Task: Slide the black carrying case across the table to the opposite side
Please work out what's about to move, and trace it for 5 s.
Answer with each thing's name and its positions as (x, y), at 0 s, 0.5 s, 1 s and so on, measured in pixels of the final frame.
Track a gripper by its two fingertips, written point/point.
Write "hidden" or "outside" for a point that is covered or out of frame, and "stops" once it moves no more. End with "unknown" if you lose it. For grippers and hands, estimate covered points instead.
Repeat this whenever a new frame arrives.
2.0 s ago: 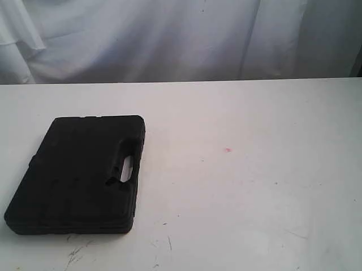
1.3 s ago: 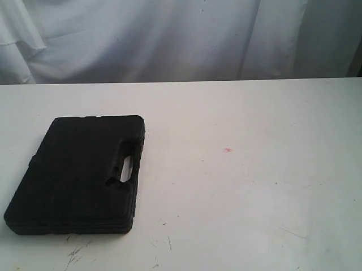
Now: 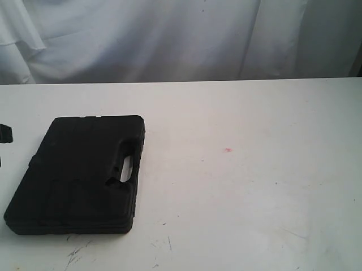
black carrying case: (80, 176) (80, 176) (80, 176) (80, 176) (80, 176) (83, 176) (102, 177) (143, 179) (177, 178) (185, 176) (185, 176)
robot's left gripper: outside (21, 145)/(21, 145) (89, 147)/(89, 147) (129, 155)/(134, 155) (130, 155)/(144, 153) (133, 164)/(147, 163) (161, 167)/(168, 166) (195, 166)/(203, 165) (229, 166)/(236, 164) (237, 161)/(244, 159) (230, 161)/(252, 155)

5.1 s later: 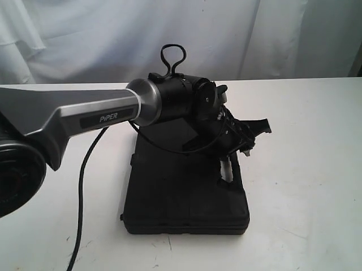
robot's left gripper: (230, 160)/(253, 154) (235, 115)/(238, 115) (198, 79)/(198, 79) (169, 86)/(169, 86) (109, 115)/(109, 115) (82, 109)/(82, 109) outside outside outside outside outside

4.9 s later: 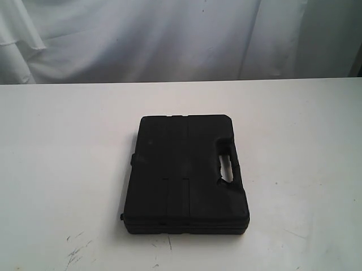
robot's right gripper: outside outside outside outside outside outside outside outside (316, 124)/(316, 124) (263, 128)/(269, 129) (234, 139)/(255, 140)

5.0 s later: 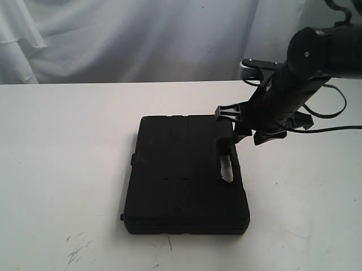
black carrying case: (186, 176) (186, 176) (186, 176) (194, 179) (230, 178) (267, 176) (280, 173) stops
robot's right gripper: (234, 139)/(255, 140) (228, 156)/(247, 157) (226, 159)/(244, 160) (237, 164)/(244, 164) (281, 165)/(289, 165) (309, 163)/(317, 163) (319, 161)/(327, 161) (316, 155)/(329, 153) (315, 128)/(339, 128) (339, 65)/(339, 65) outside

